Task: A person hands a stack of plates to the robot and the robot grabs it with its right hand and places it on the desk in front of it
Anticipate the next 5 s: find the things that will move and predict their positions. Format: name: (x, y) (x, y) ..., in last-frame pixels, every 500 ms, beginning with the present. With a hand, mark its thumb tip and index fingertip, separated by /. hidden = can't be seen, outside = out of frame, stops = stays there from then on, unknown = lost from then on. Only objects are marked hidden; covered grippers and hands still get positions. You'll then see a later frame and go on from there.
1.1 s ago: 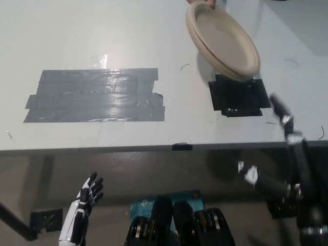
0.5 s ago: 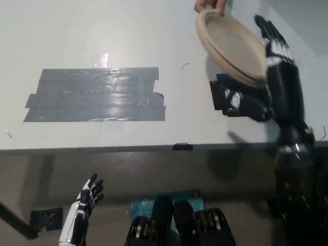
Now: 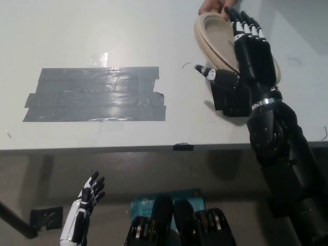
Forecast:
stack of beige paper plates: (237, 50) (243, 45) (245, 50) (243, 60) (250, 54) (271, 14) (248, 20) (229, 49) (235, 74) (233, 85) (232, 91)
right robot hand: (195, 67)/(226, 7) (200, 75)/(224, 19) (206, 84)/(224, 30) (222, 87)/(230, 47) (250, 78)/(252, 60) (266, 29)/(266, 18) (250, 40)/(247, 28) (236, 73)/(229, 49) (237, 94)/(225, 55) (235, 98)/(227, 48) (234, 107)/(227, 51)
human hand: (225, 19)/(213, 14) (226, 10)/(213, 7) (227, 15)/(215, 13) (222, 28)/(211, 27) (222, 29)/(214, 34) outside outside outside outside outside outside

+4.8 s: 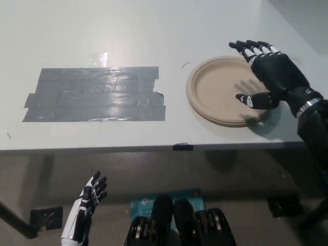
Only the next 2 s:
right robot hand: (236, 96)/(229, 44) (231, 124)/(223, 63) (239, 169)/(223, 101) (237, 207)/(228, 143) (227, 223)/(234, 173)

